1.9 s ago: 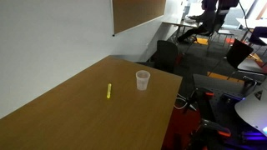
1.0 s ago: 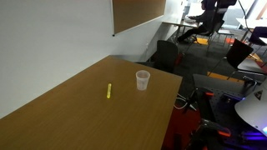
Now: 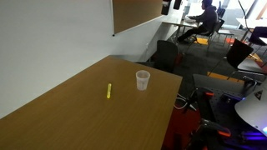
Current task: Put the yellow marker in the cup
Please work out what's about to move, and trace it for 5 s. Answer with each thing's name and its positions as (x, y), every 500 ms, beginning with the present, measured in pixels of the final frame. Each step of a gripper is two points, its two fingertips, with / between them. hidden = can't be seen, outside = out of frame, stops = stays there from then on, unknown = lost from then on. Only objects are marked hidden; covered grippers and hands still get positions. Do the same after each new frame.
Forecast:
gripper: (175, 9)/(165, 14) (152, 25)/(136, 28) (145, 36)/(128, 40) (146, 38)/(128, 41) (139, 48)/(120, 49) (136, 61)/(119, 62) (129, 66)/(113, 66) (123, 72)/(108, 71) (120, 78)/(105, 77) (117, 80)/(103, 79) (115, 83)/(101, 82)

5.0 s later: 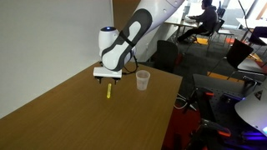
yellow marker: (109, 91) (109, 91) (109, 91) (109, 91) (108, 91) (105, 89) (106, 85) (111, 79) (119, 72) (127, 65) (134, 62)
gripper: (115, 83)/(101, 82) (115, 83)/(102, 83) (112, 85)/(98, 84) (112, 88)/(99, 87) (110, 90)/(102, 90) (107, 89)/(104, 89) (108, 83)/(106, 83) (112, 79)/(109, 78) (117, 73)/(114, 72) (127, 64)/(125, 63) (141, 58)/(139, 57)

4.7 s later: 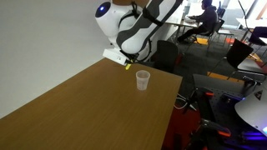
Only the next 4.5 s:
yellow marker: (131, 62) (137, 62) (143, 62) (147, 63) (148, 64) (147, 66) (145, 72) (143, 81) stops
gripper: (134, 61)/(131, 60) (145, 58)/(143, 57) (146, 60)/(144, 59) (150, 62)/(148, 61) (150, 63)/(148, 62) (150, 65)/(148, 64) (146, 68)/(144, 68) (146, 70)/(140, 67) (148, 65)/(139, 60) (153, 57)/(144, 50)

